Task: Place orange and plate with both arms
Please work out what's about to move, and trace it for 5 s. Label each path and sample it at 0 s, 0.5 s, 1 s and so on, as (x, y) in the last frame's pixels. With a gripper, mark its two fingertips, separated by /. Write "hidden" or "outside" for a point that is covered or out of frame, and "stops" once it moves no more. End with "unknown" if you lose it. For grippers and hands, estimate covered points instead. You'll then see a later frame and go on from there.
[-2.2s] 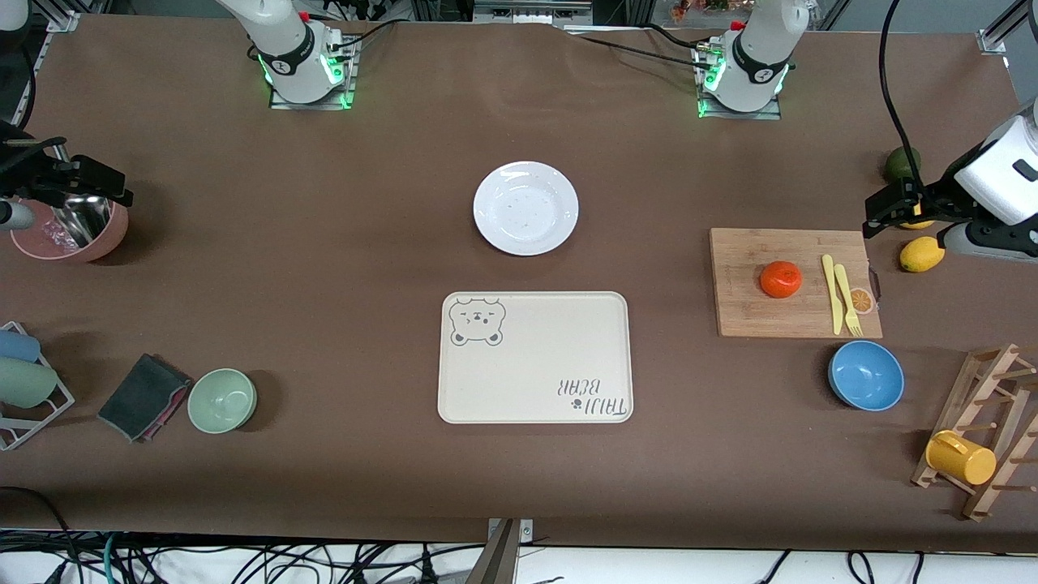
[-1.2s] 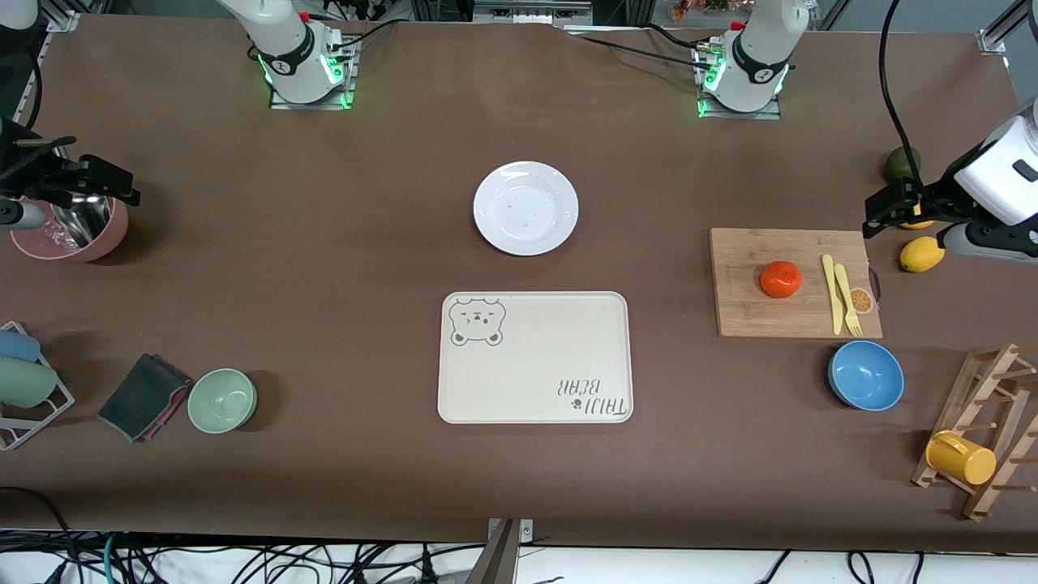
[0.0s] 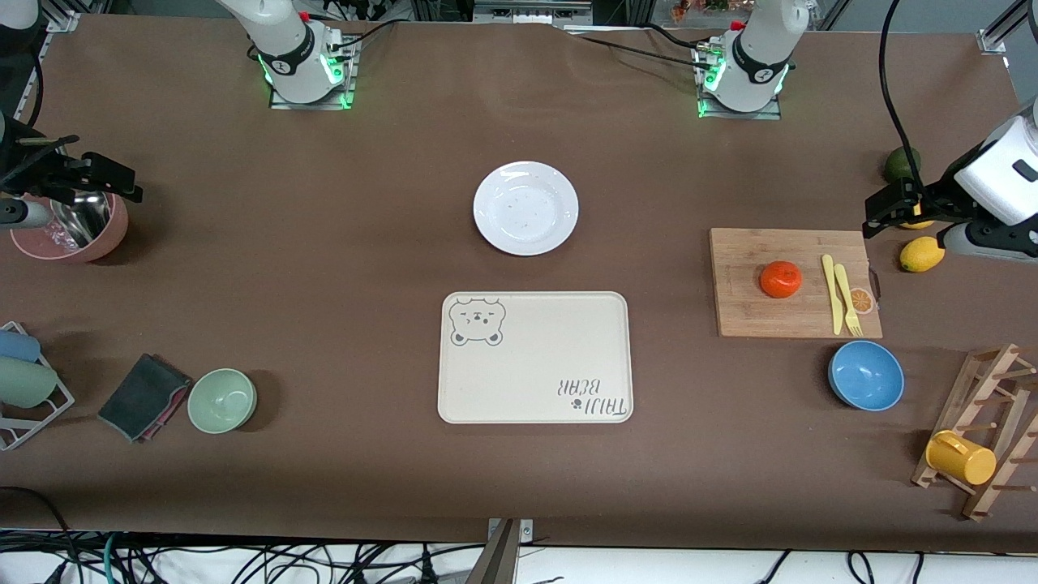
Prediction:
orange: (780, 279) (780, 279) (780, 279) (780, 279) (780, 279) (780, 279) (780, 279) (780, 279) (780, 279) (780, 279) (733, 267)
robot's left gripper: (868, 231)/(935, 240) (868, 231)/(936, 240) (868, 230)/(935, 239) (864, 245)/(927, 249) (821, 287)/(874, 287) (793, 289)/(840, 288) (778, 279)/(821, 278) (771, 282)/(813, 280) (762, 279)/(803, 277) (761, 279)/(794, 278) (755, 284)/(787, 283)

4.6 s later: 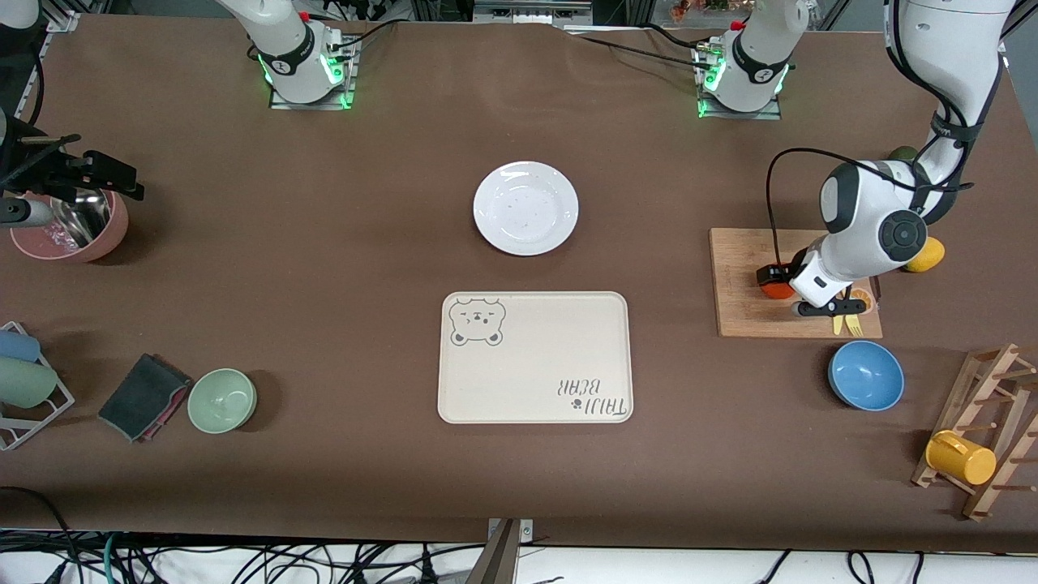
orange: (780, 279) (715, 262) (650, 245) (565, 214) hidden hidden hidden (529, 203) stops
robot's left gripper: (762, 280)/(794, 278) (742, 283)/(774, 282) (645, 257)/(677, 250) (552, 215)/(584, 208) (516, 210)/(548, 205) (512, 205)/(545, 201) (528, 226)/(570, 217) (612, 274)/(657, 261) (736, 302)/(783, 297) (815, 282)/(868, 284) (875, 226)/(941, 230)
robot's right gripper: (77, 197)/(138, 194) (77, 197)/(138, 194) (77, 196)/(138, 194) (77, 196)/(139, 194) (78, 197)/(139, 194) (83, 201)/(144, 198) (88, 201)/(149, 197) (176, 206)/(234, 200) (313, 237)/(357, 238) (400, 247)/(428, 247) (448, 241)/(469, 228)

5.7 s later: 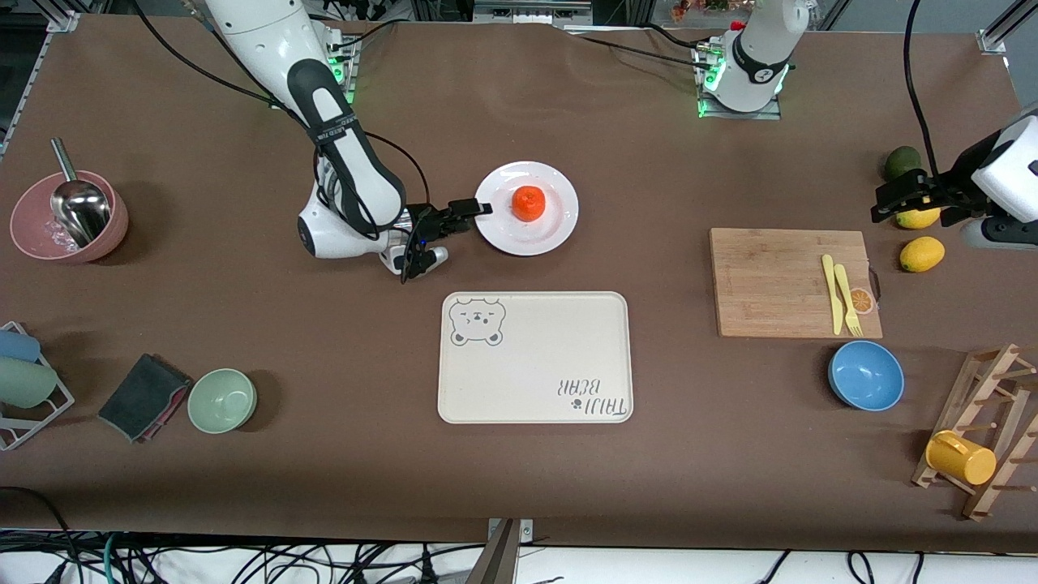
orange: (529, 203) (530, 203) (535, 204) (537, 214) (514, 256) (529, 323) (541, 373) (546, 373) stops
white plate: (525, 208) (527, 208) (530, 208) (526, 212) (503, 253) (518, 317) (530, 365) (536, 365) stops
robot's left gripper: (876, 215)/(939, 219) (875, 215)/(938, 219) (873, 215)/(937, 219) (872, 215)/(935, 219) (871, 217)/(933, 221) (871, 234)/(932, 237) (875, 242)/(936, 244) (873, 242)/(934, 244) (864, 240)/(925, 246) stops
robot's right gripper: (469, 223)/(490, 208) (483, 220)/(499, 208) (495, 215)/(496, 213) (489, 220)/(490, 219) (464, 259)/(464, 258) (469, 337)/(470, 337) (498, 354)/(499, 353) (493, 352)/(508, 346) (442, 354)/(476, 335) (306, 352)/(351, 332) (191, 298)/(248, 279)

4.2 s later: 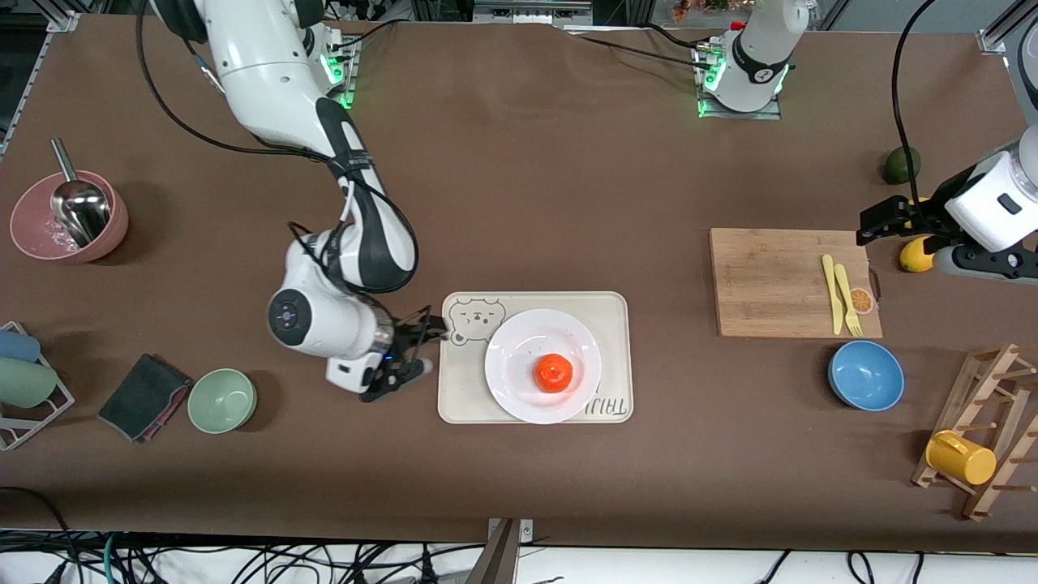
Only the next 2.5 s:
robot's right gripper: (408, 357)/(445, 336) (261, 345)/(311, 324) (160, 272)/(218, 254) (117, 214)/(175, 206) (57, 174)/(120, 171) (60, 195)/(122, 194)

